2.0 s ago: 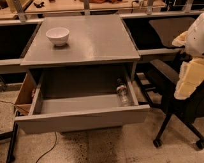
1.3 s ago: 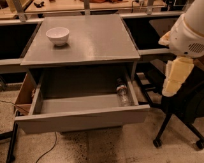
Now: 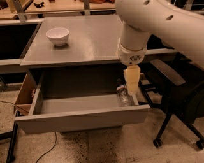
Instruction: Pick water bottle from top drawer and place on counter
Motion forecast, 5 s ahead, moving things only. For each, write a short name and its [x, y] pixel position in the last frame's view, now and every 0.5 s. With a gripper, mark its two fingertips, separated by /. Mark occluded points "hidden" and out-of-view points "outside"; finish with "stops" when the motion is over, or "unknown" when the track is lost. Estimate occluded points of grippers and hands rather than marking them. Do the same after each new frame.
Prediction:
robot gripper with yellow fingers: [132, 93]/[119, 53] [128, 93]/[112, 55] [124, 91]/[107, 56] [124, 92]/[108, 60] [125, 93]/[108, 64] [126, 93]/[110, 66] [130, 89]/[113, 64] [129, 90]/[112, 65] [125, 93]/[110, 70] [123, 94]/[109, 73] [122, 95]/[109, 75]

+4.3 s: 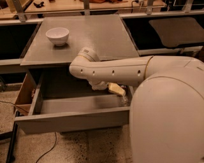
robot gripper with yellow fingers: [124, 94]/[108, 73] [122, 95]/[109, 75] [121, 95]/[110, 76] [121, 95]/[111, 78] [123, 94]/[113, 79] [125, 93]/[115, 81] [125, 92]/[116, 84] [125, 92]/[116, 87] [125, 92]/[117, 88] stops

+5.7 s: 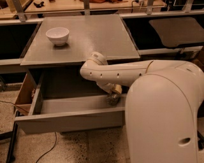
clear plastic water bottle: [117, 92] [115, 92] [114, 89] [114, 86] [113, 82] [115, 75] [114, 63] [109, 49] [104, 45] [100, 44] [97, 44]
robot gripper with yellow fingers: [120, 93]/[112, 91] [118, 94]/[110, 91] [118, 92]/[109, 88] [118, 89]/[108, 85] [118, 86]/[107, 81] [120, 78]/[108, 74] [120, 67]/[107, 63] [115, 53]/[102, 48] [110, 48]/[98, 43] [106, 48]/[95, 42] [102, 47]/[92, 41]

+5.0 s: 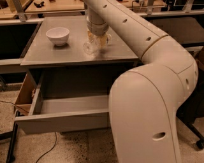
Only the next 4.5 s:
clear plastic water bottle: [97, 44] [96, 44] [98, 46] [101, 50] [105, 54] [105, 54] [104, 54] [104, 52] stops
robot gripper with yellow fingers: [102, 47]/[92, 41] [101, 47]/[92, 40] [104, 48]/[90, 37] [108, 51]/[87, 33] [112, 53]/[84, 29] [112, 54]/[86, 29] [112, 55]/[87, 28] [109, 56]/[87, 24] [107, 56]/[88, 21] [107, 56]/[88, 22]

